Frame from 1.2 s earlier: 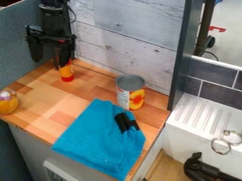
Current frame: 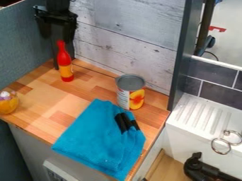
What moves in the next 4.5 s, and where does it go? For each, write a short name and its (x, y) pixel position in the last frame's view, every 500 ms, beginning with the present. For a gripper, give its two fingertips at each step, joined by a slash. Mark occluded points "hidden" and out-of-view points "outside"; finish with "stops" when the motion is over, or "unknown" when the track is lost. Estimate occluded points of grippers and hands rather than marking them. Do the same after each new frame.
red sauce bottle: (65, 63) (65, 63) (65, 63) (66, 63) (55, 73) (43, 85) (35, 93) stops
black robot gripper: (46, 38)/(68, 43) (49, 43)/(71, 48) (52, 50)/(71, 54) (55, 55)/(66, 56) (44, 63)/(54, 65) (30, 75)/(40, 76) (22, 78)/(35, 80) (25, 71)/(43, 75) (28, 63)/(51, 69) (31, 57)/(57, 64)

